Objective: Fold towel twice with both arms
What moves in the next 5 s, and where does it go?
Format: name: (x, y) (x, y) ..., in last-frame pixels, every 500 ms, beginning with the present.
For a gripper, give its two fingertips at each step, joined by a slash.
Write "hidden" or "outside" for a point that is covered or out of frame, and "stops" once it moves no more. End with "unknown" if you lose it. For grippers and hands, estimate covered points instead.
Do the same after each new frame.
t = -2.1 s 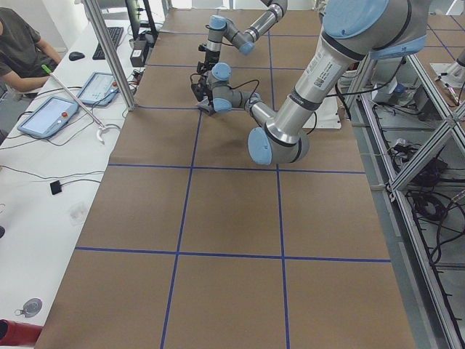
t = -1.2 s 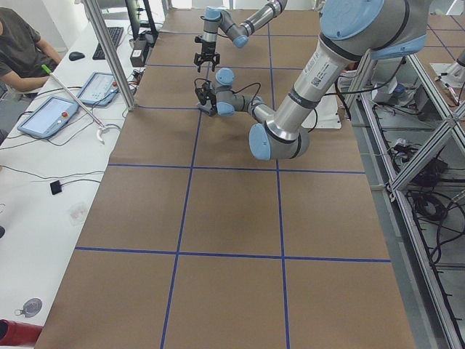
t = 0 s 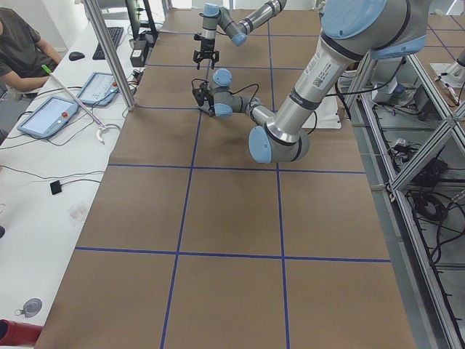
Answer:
robot's left gripper: (209, 109)/(202, 94) (208, 114)/(201, 100) (206, 112)/(199, 98) (207, 106)/(200, 92) (217, 103)/(210, 89) (223, 104)/(215, 91) (224, 106)/(216, 92) (224, 104)/(217, 91) (221, 105)/(213, 91) (204, 136)/(199, 119) (188, 194)/(192, 175)
robot's right gripper: (200, 71)/(213, 70) (200, 71)/(213, 70) (200, 71)/(213, 70) (199, 67)/(212, 66) (199, 65)/(212, 64) (200, 63)/(213, 63) (200, 64)/(213, 63) (200, 64)/(212, 62) (197, 60)/(210, 59) (195, 45)/(206, 44) (205, 33)/(210, 30)

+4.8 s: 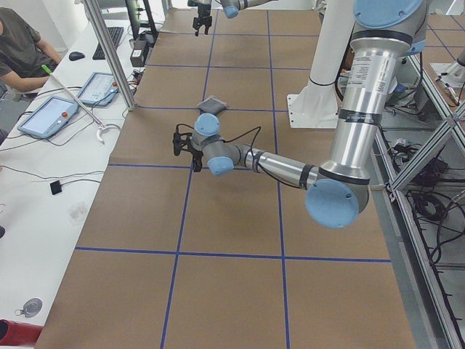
robot's left gripper: (192, 178)/(193, 159) (184, 218)/(192, 199) (189, 228)/(196, 206) (191, 238)/(197, 214) (193, 244)/(199, 219) (193, 246)/(199, 221) (194, 246)/(199, 220) (199, 251)/(204, 226) (199, 250)/(203, 225) (199, 248)/(203, 222) (197, 247)/(202, 221)
robot's right gripper: (200, 36)/(208, 33) (212, 28)/(214, 23) (217, 21)/(217, 15) (220, 16)/(220, 9) (222, 13)/(222, 7) (223, 13)/(223, 7) (224, 13)/(224, 7) (225, 14)/(225, 7) stops

